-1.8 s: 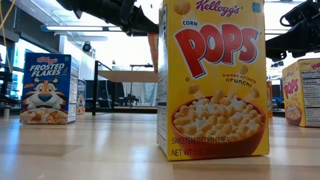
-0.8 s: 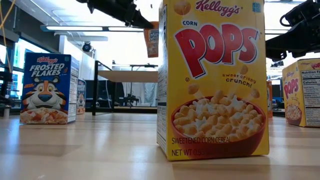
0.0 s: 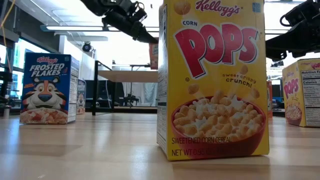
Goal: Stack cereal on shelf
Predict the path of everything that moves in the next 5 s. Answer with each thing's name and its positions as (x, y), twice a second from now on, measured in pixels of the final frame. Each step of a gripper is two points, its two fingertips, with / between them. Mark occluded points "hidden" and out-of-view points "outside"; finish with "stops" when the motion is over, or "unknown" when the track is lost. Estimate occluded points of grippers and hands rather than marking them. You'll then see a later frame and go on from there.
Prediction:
orange Mini-Wheats box: (159, 53) (159, 58) stops
robot's left gripper: (157, 42)/(157, 42) (158, 49)/(158, 48) (158, 50)/(158, 49) (158, 50)/(158, 49) (158, 49)/(159, 47) (154, 40)/(155, 37) (151, 30)/(150, 24) (150, 21)/(146, 11) (152, 6)/outside outside (141, 2)/outside
robot's right gripper: (260, 46)/(251, 52) (260, 46)/(251, 52) (260, 46)/(251, 52) (260, 46)/(251, 52) (260, 46)/(251, 52) (260, 46)/(251, 52) (260, 46)/(251, 52) (260, 46)/(251, 52) (260, 45)/(251, 52) (262, 45)/(252, 52) (271, 41)/(254, 50)

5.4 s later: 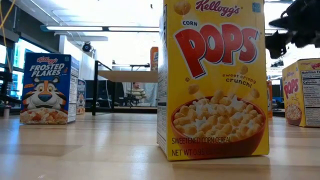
yellow Corn Pops box: (213, 76) (213, 76) (213, 76) (213, 76) (213, 76) (213, 76) (213, 76) (213, 76) (213, 76) (211, 76) (188, 55)
robot's left gripper: outside (113, 5)/outside (112, 2)/outside (112, 2)/outside (113, 2)/outside (113, 1)/outside (114, 2)/outside (121, 2)/outside outside outside (125, 5)/outside
robot's right gripper: (268, 22)/(252, 38) outside/(248, 16) outside/(228, 10) outside outside/(216, 11) outside/(216, 19) outside/(221, 31) outside/(216, 34) (253, 11)/(208, 48) (243, 10)/(212, 38) (236, 8)/(210, 32)

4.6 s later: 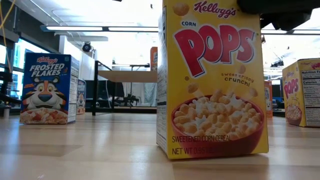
yellow Corn Pops box: (210, 76) (182, 50) (154, 23) (157, 21) (160, 20) (162, 21) (160, 19) (158, 12) (156, 1) stops
robot's left gripper: (122, 0)/outside (126, 4)/outside (127, 2)/outside outside (152, 4)/outside outside outside outside outside outside outside
robot's right gripper: (242, 12)/(213, 37) (227, 7)/(204, 30) outside/(172, 8) outside/(171, 7) outside/(174, 7) (176, 3)/(174, 10) outside/(173, 5) outside outside stops

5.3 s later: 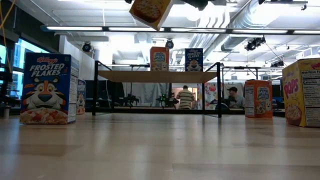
yellow Corn Pops box: (155, 1) (155, 14) (147, 25) (136, 35) (132, 44) (134, 54) (133, 58) stops
robot's left gripper: outside (154, 2)/outside (142, 25)/(143, 23) (132, 33)/(132, 30) (127, 43)/(127, 40) (130, 53)/(130, 49) (130, 57)/(130, 53) (129, 57)/(130, 54) (129, 57)/(130, 54) (129, 57)/(130, 54) (128, 60)/(130, 56)

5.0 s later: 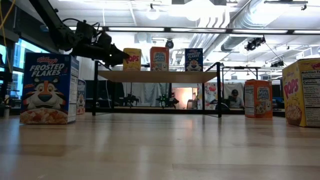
robot's left gripper: (128, 60)/(130, 56) (127, 50)/(128, 45) (122, 33)/(123, 26) (126, 15)/(124, 8) (130, 5)/outside stops
robot's right gripper: outside outside outside outside (212, 1)/(213, 5) (228, 17)/(228, 17) (245, 48)/(241, 47) (251, 63)/(244, 61) (262, 77)/(252, 74) (258, 79)/(249, 77) (259, 86)/(250, 84)

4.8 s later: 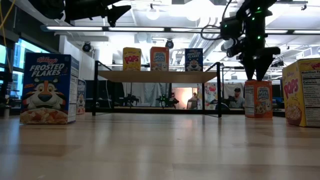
orange Mini-Wheats box: (258, 99) (258, 99) (261, 99) (264, 99) (260, 86) (254, 69) (239, 52) (224, 35) (209, 40) (194, 44) (181, 36)
robot's left gripper: (131, 6)/outside (131, 7)/outside (131, 7)/outside (131, 5)/outside (131, 9)/outside (131, 13)/(130, 1) (132, 16)/(130, 4) (135, 14)/(132, 0) (147, 24)/(147, 13) (151, 28)/(151, 18) (150, 29)/(151, 19)
robot's right gripper: (258, 82)/(249, 80) (257, 87)/(250, 86) (258, 87)/(253, 86) (260, 86)/(256, 86) (260, 81)/(256, 81) (251, 55)/(249, 56) (235, 32)/(234, 34) (226, 20)/(226, 23) (210, 26)/(210, 28) (196, 38)/(195, 38) (181, 18)/(180, 20)

